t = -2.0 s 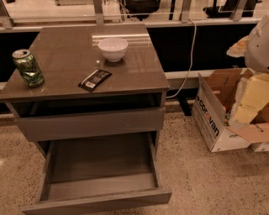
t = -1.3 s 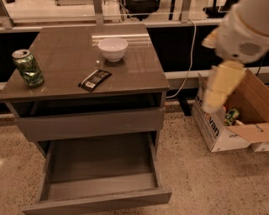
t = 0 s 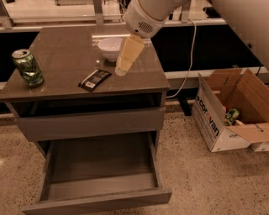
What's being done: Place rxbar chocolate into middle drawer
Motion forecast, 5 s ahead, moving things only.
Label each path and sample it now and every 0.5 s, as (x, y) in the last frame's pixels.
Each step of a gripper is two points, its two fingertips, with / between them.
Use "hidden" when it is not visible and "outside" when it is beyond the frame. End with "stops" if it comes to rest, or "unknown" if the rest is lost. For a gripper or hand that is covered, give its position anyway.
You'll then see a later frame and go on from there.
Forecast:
black rxbar chocolate bar: (95, 80) (95, 80) (95, 80) (95, 80) (95, 80) (95, 80) (95, 80) (93, 81) (93, 78) (92, 72) (92, 67)
robot gripper with yellow fingers: (119, 73)/(124, 18) (111, 81)/(125, 30) (103, 88)/(126, 42) (101, 88)/(124, 45) (93, 90)/(116, 52) (88, 94)/(111, 59) (83, 96)/(107, 64) (81, 91)/(99, 68) (81, 86)/(95, 66) (83, 80)/(93, 61) (85, 74)/(91, 55)

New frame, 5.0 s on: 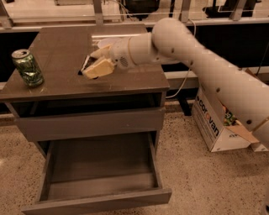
black rxbar chocolate bar: (92, 67) (101, 79) (110, 91) (118, 107) (122, 128) (126, 144) (127, 151) (126, 153) (123, 158) (118, 164) (116, 167)
robot gripper with yellow fingers: (85, 74)/(91, 55) (95, 87)/(99, 67) (104, 101)/(107, 79) (112, 117)/(113, 94) (116, 138)/(118, 116) (120, 154)/(122, 133) (121, 161)/(123, 141) (121, 163)/(123, 143) (117, 167)/(119, 148) (113, 173)/(114, 153) (111, 176)/(112, 156)

